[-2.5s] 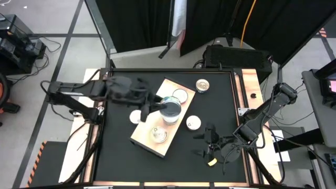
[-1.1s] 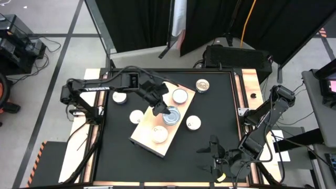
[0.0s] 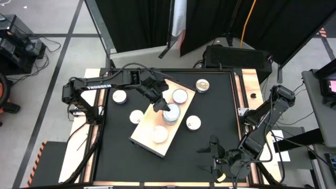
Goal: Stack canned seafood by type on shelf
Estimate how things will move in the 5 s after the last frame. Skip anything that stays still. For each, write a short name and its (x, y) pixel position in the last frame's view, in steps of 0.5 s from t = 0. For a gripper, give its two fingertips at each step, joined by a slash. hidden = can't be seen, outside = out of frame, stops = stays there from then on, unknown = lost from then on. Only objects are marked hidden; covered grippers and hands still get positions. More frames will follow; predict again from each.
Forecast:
left gripper: (170, 110)/(166, 105) (152, 108)/(155, 104) (135, 105)/(144, 103) (130, 108)/(136, 104) (129, 113)/(129, 105) (128, 115)/(125, 106) stops
right gripper: (197, 166)/(196, 152) (199, 164)/(197, 148) (202, 161)/(198, 144) (202, 151)/(200, 136) (202, 139)/(201, 126) (200, 131)/(201, 120) (196, 131)/(198, 119) (193, 130)/(195, 118) (193, 130)/(195, 118) (193, 130)/(196, 118) (195, 131)/(198, 118)

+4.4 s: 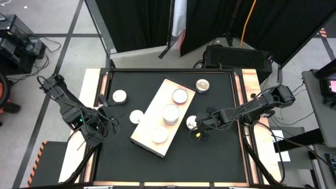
blue-labelled can: (193, 123) (196, 124) (199, 124) (201, 125) (201, 125) (201, 125) (201, 127) (198, 125) (196, 124) stops
right gripper: (193, 130)/(195, 118) (195, 131)/(198, 118) (197, 131)/(200, 118) (199, 131)/(202, 118) (199, 132)/(202, 118) (199, 132)/(202, 119) (199, 133)/(202, 120) (197, 132)/(200, 119) (195, 131)/(198, 118) stops

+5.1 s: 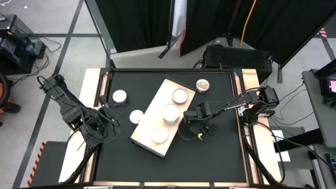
blue-labelled can: (195, 124) (191, 128) (171, 141) (156, 146) (152, 144) (153, 139) (154, 133) (155, 132) stops
left gripper: (127, 114)/(125, 104) (127, 114)/(125, 104) (128, 114)/(126, 104) (127, 115)/(125, 102) (118, 124)/(119, 106) (113, 132)/(113, 115) (111, 135)/(110, 120) (110, 136)/(109, 122) stops
right gripper: (193, 131)/(196, 118) (190, 134)/(193, 121) (172, 144)/(175, 133) (159, 146)/(162, 137) (154, 145)/(159, 138) (154, 141)/(162, 136) (155, 135)/(163, 131) (156, 134)/(164, 131) (156, 136)/(164, 132) stops

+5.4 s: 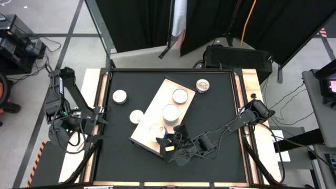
left gripper: (110, 137)/(109, 124) (110, 137)/(109, 124) (110, 137)/(109, 124) (110, 137)/(109, 124) (110, 137)/(109, 124) (110, 137)/(109, 124) (110, 137)/(110, 124) (111, 136)/(110, 123) (121, 135)/(121, 123) (137, 134)/(137, 124) (147, 134)/(147, 126)
right gripper: (156, 139)/(166, 133) (156, 139)/(166, 134) (156, 139)/(166, 134) (157, 139)/(167, 134) (157, 139)/(167, 134) (156, 139)/(165, 134) (157, 140)/(167, 134) (176, 142)/(185, 133) (188, 142)/(196, 131) (190, 139)/(196, 128) (194, 134)/(198, 123)

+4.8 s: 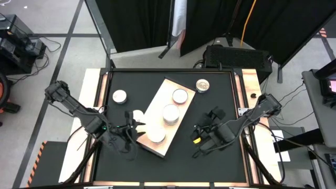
left gripper: (145, 133)/(145, 124) (148, 135)/(148, 129) (142, 126)/(142, 122) (131, 115)/(133, 108) (121, 104)/(123, 94) stops
right gripper: (191, 137)/(196, 126) (198, 131)/(200, 119) (201, 120)/(205, 108) (202, 117)/(206, 106) (204, 114)/(207, 104) (204, 109)/(205, 99) (203, 106)/(203, 97) stops

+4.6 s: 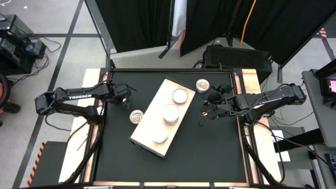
pink-labelled can: (120, 97) (120, 97) hidden hidden hidden hidden hidden hidden hidden hidden (123, 107)
left gripper: (119, 105)/(123, 92) (119, 105)/(123, 92) (119, 106)/(123, 93) (119, 106)/(122, 93) (119, 106)/(122, 93) (118, 106)/(121, 93) (118, 106)/(121, 93) (118, 106)/(121, 93) (118, 107)/(121, 95) (120, 111)/(123, 99) (122, 114)/(125, 101)

